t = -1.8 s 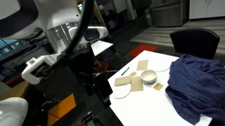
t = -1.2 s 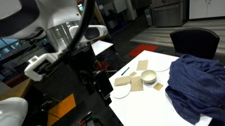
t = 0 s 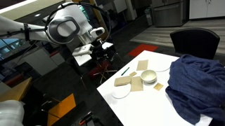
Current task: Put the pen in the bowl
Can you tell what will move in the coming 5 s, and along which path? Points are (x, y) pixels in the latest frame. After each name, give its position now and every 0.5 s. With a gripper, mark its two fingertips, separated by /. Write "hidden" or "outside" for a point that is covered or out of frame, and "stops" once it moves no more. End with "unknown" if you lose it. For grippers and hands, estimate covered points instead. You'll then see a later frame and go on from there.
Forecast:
gripper: (113, 63)/(103, 64) (115, 62)/(106, 62) (117, 61)/(109, 61) (120, 59)/(113, 59) (123, 61)/(117, 61) (127, 65)/(121, 64) (127, 65)/(121, 65) (127, 68)/(121, 67) (128, 69)/(122, 68) (128, 70)/(123, 69) (127, 70)/(124, 70)

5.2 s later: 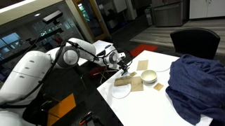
green pen: (125, 71) (126, 71) (126, 67) (129, 61) (134, 60) (140, 59) (144, 62) (147, 65) (150, 68) (152, 73) (153, 75)
gripper: (127, 71)/(125, 70) (126, 70)/(126, 70) (127, 66)/(126, 66) (130, 60)/(129, 60) (135, 58)/(135, 58) (141, 59)/(141, 58) (145, 63)/(145, 63) (147, 65)/(147, 64) (150, 67)/(149, 66) (151, 70)/(150, 69) (151, 72)/(149, 67)

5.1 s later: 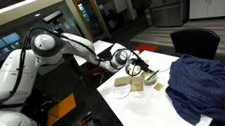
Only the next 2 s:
gripper: (151, 71)/(148, 66) (146, 67)/(143, 62) (138, 65)/(133, 61) (131, 68)/(127, 64) (128, 71)/(124, 66)

